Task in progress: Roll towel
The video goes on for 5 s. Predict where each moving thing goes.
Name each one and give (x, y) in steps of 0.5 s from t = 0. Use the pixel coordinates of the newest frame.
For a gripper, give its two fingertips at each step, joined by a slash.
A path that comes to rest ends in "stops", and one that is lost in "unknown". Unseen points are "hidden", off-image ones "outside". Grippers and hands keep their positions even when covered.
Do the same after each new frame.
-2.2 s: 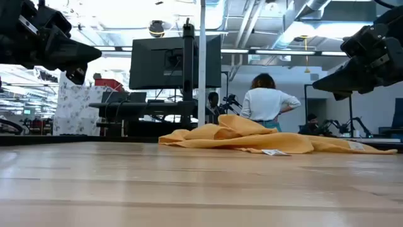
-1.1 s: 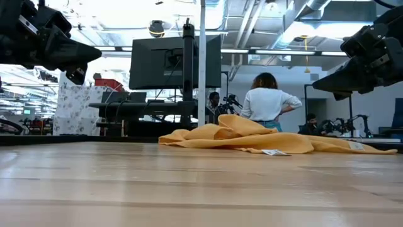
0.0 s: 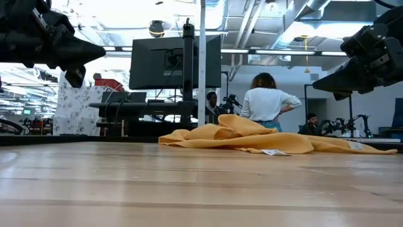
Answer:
yellow waffle-weave towel: (258, 137) (258, 137) (258, 137) (258, 137) (265, 139) (273, 141) (276, 141) (283, 141) (289, 141) (287, 143) (264, 150)
robot's left gripper: (103, 51)/(103, 50) (114, 26)/(114, 26) (244, 53)/(244, 52) (269, 68)/(270, 68) (229, 97)/(229, 96) (190, 91)/(190, 91) (191, 83)/(191, 83) (196, 81)/(196, 81) (225, 127)/(226, 127) (149, 167)/(149, 167) (2, 141)/(0, 141)
robot's right gripper: (313, 87)/(313, 87) (307, 88)/(307, 88) (307, 78)/(307, 78) (329, 118)/(329, 118) (335, 153)/(335, 153) (377, 148)/(377, 148) (385, 116)/(374, 119) (364, 157)/(361, 155) (352, 143)/(352, 143) (367, 146)/(367, 146) outside

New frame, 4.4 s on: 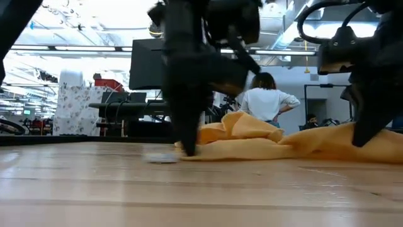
yellow waffle-weave towel: (291, 142) (269, 148) (247, 155) (230, 162) (212, 173) (211, 173) (210, 173) (208, 169) (205, 174) (204, 178) (204, 178)
robot's left gripper: (180, 170)/(180, 170) (13, 164)/(12, 164) (122, 39)/(122, 38) (107, 189)/(106, 189) outside (149, 71)/(151, 64) (171, 118)/(180, 112) (210, 52)/(210, 52) (201, 82)/(202, 81) (186, 89)/(186, 83) (175, 125)/(171, 128)
robot's right gripper: (358, 145)/(358, 145) outside outside outside outside (313, 53)/(311, 71) (268, 80)/(269, 88) (263, 77)/(269, 86) (260, 87)/(271, 95) (258, 115)/(266, 117) (258, 139)/(264, 139)

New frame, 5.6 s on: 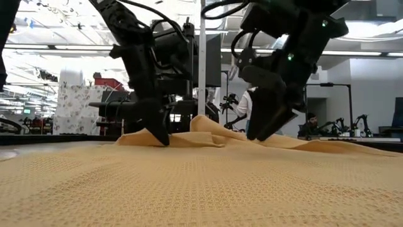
robot's left gripper: (171, 140)/(168, 144) (157, 101)/(157, 101) (123, 124)/(124, 124) (143, 92)/(144, 91) (131, 114)/(130, 113) (149, 117)/(142, 121) (142, 138)/(140, 140) (136, 104)/(136, 104) (123, 106)/(126, 106) (143, 105)/(146, 98) (112, 164)/(117, 158)
robot's right gripper: (252, 141)/(260, 142) (264, 163)/(276, 164) (262, 158)/(274, 161) (245, 121)/(254, 126) (250, 135)/(258, 140) (249, 135)/(257, 139) (248, 134)/(257, 139) (275, 152)/(286, 155) (267, 141)/(278, 146) (221, 120)/(230, 128) (249, 141)/(256, 144)

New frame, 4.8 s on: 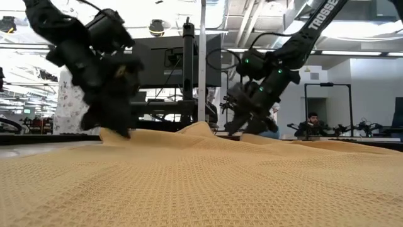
robot's left gripper: (131, 137)/(135, 131) (113, 162)/(118, 154) (115, 149)/(120, 141) (95, 155)/(99, 147) (122, 117)/(124, 111) (148, 59)/(146, 50) (110, 26)/outside outside outside outside outside
robot's right gripper: (230, 137)/(238, 142) (262, 121)/(269, 123) (235, 127)/(241, 131) (257, 143)/(261, 144) (254, 85)/(258, 87) (267, 28)/(268, 36) outside outside outside outside outside

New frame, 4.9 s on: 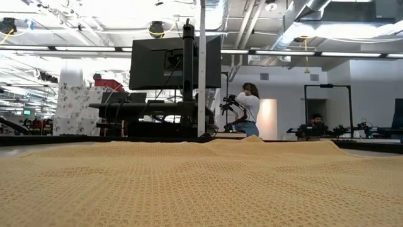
yellow waffle-weave towel: (202, 181) (201, 181) (200, 170) (196, 122) (196, 119) (195, 116) (196, 129) (197, 137) (196, 140) (193, 140) (191, 141)
robot's left gripper: outside outside outside outside outside outside (66, 78)/(66, 78) (102, 105)/(102, 105) (107, 108)/(107, 108) (109, 112)/(109, 112) (112, 115)/(112, 115)
robot's right gripper: outside outside outside outside outside outside (323, 88)/(323, 88) (292, 107)/(292, 107) (281, 121)/(281, 121) (276, 119)/(276, 119) (271, 131)/(271, 131)

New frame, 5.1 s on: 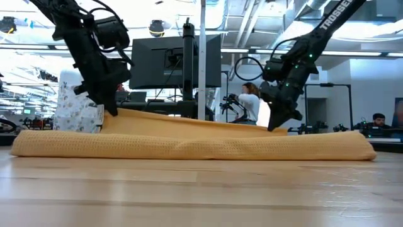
yellow waffle-weave towel: (190, 141) (198, 143) (205, 146) (205, 146) (214, 147) (228, 147) (228, 147) (214, 148) (195, 150) (189, 151) (183, 151)
robot's left gripper: (115, 114)/(115, 114) (114, 110)/(118, 111) (123, 111)/(129, 109) (122, 122)/(127, 117) (83, 153)/(89, 150) (122, 110)/(126, 104) (121, 140)/(122, 133) (86, 162)/(85, 158) (113, 105)/(116, 95) (88, 149)/(98, 142) (71, 163)/(78, 163)
robot's right gripper: (272, 131)/(272, 131) (273, 131)/(276, 132) (260, 109)/(266, 119) (264, 127)/(267, 131) (286, 148)/(289, 150) (280, 113)/(282, 118) (320, 125)/(318, 131) (352, 152)/(345, 152) (329, 104)/(320, 111) (274, 131)/(279, 130) (295, 153)/(298, 151)

